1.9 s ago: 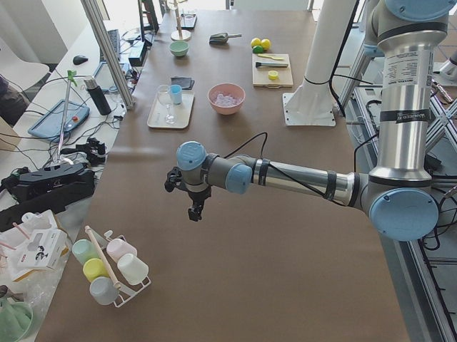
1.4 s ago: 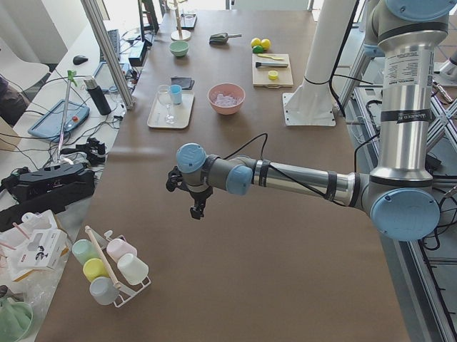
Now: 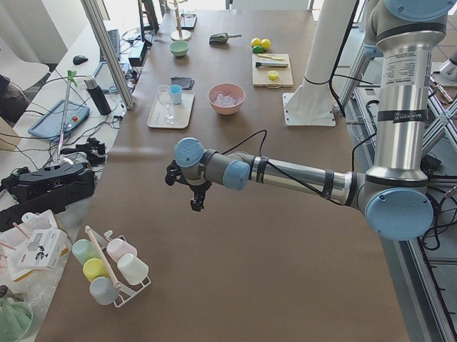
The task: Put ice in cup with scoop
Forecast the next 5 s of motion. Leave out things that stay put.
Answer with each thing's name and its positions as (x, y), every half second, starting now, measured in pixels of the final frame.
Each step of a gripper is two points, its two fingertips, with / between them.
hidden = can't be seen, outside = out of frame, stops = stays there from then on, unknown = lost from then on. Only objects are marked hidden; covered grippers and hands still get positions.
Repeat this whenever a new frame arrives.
robot's left gripper: (201, 208)/(209, 186) (202, 190)/(210, 170) (210, 167)/(220, 151) (216, 156)/(228, 143) (214, 152)/(228, 142) (218, 137)/(235, 132) (223, 130)/(240, 129) (223, 126)/(239, 126) (220, 123)/(236, 124) (221, 120)/(236, 121) (219, 115)/(235, 117)
robot's right gripper: (232, 8)/(234, 4) (231, 17)/(234, 12) (230, 29)/(233, 24) (233, 36)/(235, 31) (234, 41)/(236, 36) (237, 42)/(238, 37) (237, 43)/(238, 39) (237, 43)/(237, 42) (241, 43)/(241, 42) (241, 37)/(240, 35) (235, 30)/(233, 28)

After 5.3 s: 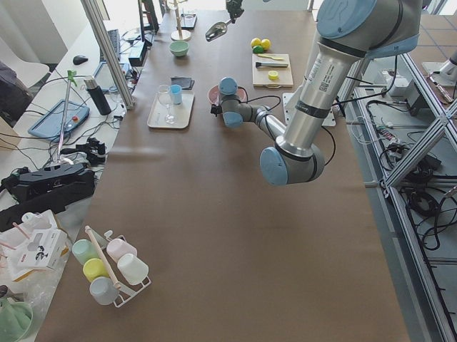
metal scoop: (218, 30) (222, 39) (225, 47) (229, 53) (232, 59) (232, 64) (231, 69) (229, 73) (227, 77) (226, 80) (227, 83)
robot's right gripper: (234, 27)/(232, 26) (232, 30)/(229, 29) (235, 36)/(232, 35) (239, 38)/(235, 37) (239, 42)/(236, 41) (236, 47)/(233, 47) (237, 52)/(233, 51) (234, 56)/(231, 56) (231, 62)/(227, 61) (231, 68)/(228, 68) (232, 72)/(228, 71)

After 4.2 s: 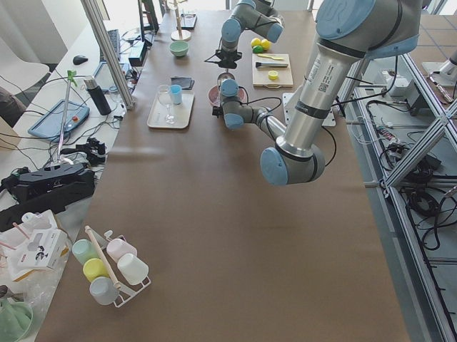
metal scoop: (226, 78) (227, 81) (227, 85) (227, 88) (227, 89) (226, 90) (226, 88) (224, 85) (223, 82) (222, 80) (216, 76)
robot's right gripper: (231, 64)/(227, 64) (232, 70)/(228, 70) (232, 73)/(228, 72) (231, 75)/(228, 74) (231, 77)/(228, 76) (231, 79)/(228, 78) (231, 78)/(228, 77) (230, 78)/(226, 77) (230, 77)/(226, 76) (230, 74)/(226, 74) (229, 72)/(226, 72)

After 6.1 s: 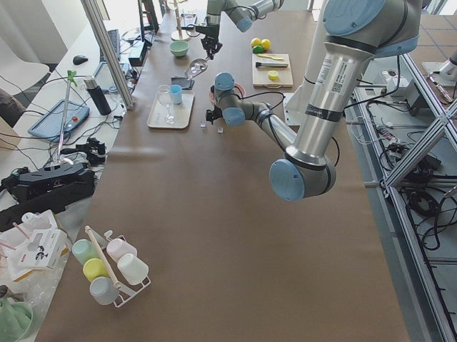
metal scoop: (198, 68) (189, 68) (185, 70) (183, 71) (184, 70) (185, 70) (185, 69) (186, 67) (193, 57) (200, 46) (208, 39)
robot's left gripper: (212, 124)/(230, 123) (209, 139)/(227, 134) (190, 178)/(206, 167) (178, 211)/(192, 193) (190, 237)/(200, 214) (194, 245)/(203, 220) (193, 244)/(202, 220) (192, 247)/(200, 223) (190, 249)/(198, 225) stops
robot's right gripper: (213, 62)/(210, 61) (206, 62)/(203, 61) (202, 65)/(199, 64) (200, 65)/(198, 64) (202, 63)/(199, 62) (202, 61)/(199, 59) (202, 59)/(199, 58) (200, 59)/(197, 58) (200, 57)/(198, 56) (211, 43)/(209, 42) (229, 35)/(228, 34)

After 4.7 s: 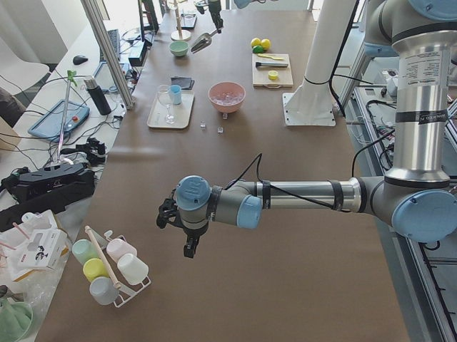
metal scoop: (204, 41) (213, 37) (222, 33) (227, 33) (229, 35) stops
robot's right gripper: (220, 37)/(219, 36) (236, 34)/(235, 33) (240, 34)/(240, 33) (242, 36)/(242, 34) (242, 36)/(242, 34) (243, 36)/(243, 31) (241, 27)/(241, 23) (242, 16)/(240, 11) (243, 6)/(242, 1) stops

